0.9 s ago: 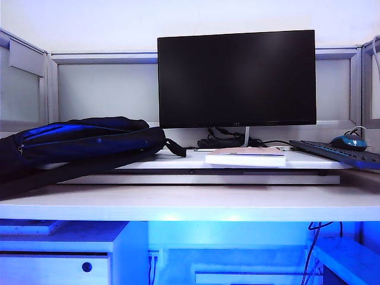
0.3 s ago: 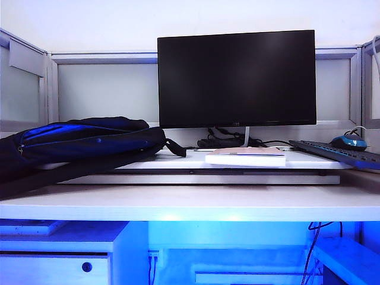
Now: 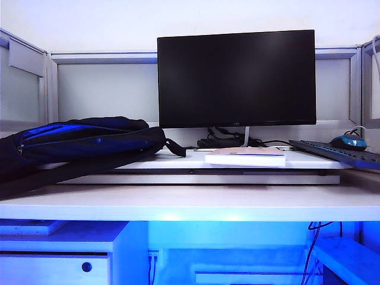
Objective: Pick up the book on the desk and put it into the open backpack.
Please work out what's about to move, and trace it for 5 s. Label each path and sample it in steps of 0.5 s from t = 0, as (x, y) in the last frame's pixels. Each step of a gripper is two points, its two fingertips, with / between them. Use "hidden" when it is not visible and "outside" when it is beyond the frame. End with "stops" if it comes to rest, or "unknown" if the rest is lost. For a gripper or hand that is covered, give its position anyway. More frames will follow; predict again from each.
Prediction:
pink-covered book: (246, 156) (246, 156) (246, 156) (246, 156) (246, 156) (246, 156) (245, 155) (244, 152) (235, 136) (208, 86) (186, 104)
black backpack with blue lining: (77, 150) (77, 150) (77, 150) (77, 150) (77, 150) (77, 150) (77, 150) (77, 150) (78, 149) (82, 144) (120, 134)
robot's left gripper: outside outside outside outside (64, 104)/(71, 61) (56, 127)/(63, 87) (68, 136)/(74, 98) (76, 138)/(82, 100) (105, 134)/(109, 111) (121, 97)/(121, 96) (151, 68)/(150, 67)
robot's right gripper: outside outside outside outside (286, 81)/(298, 124) (276, 133)/(285, 173) (268, 147)/(271, 159) (267, 150)/(268, 155) (261, 133)/(262, 139) (228, 70)/(228, 76) (208, 91)/(209, 96)

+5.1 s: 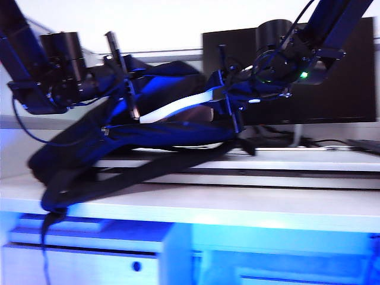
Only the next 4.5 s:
pink-covered book: (179, 110) (174, 118) (156, 133) (143, 142) (138, 142) (133, 142) stops
black backpack with blue lining: (132, 131) (144, 128) (121, 140) (106, 147) (101, 147) (97, 148) stops
robot's left gripper: (166, 65)/(166, 64) (182, 60)/(177, 41) (191, 86)/(186, 44) (190, 63)/(191, 29) (143, 15)/outside outside outside outside outside outside
robot's right gripper: (197, 95)/(198, 100) (196, 81)/(204, 108) (219, 113)/(240, 140) (242, 88)/(268, 107) outside/(312, 4) outside outside outside outside outside

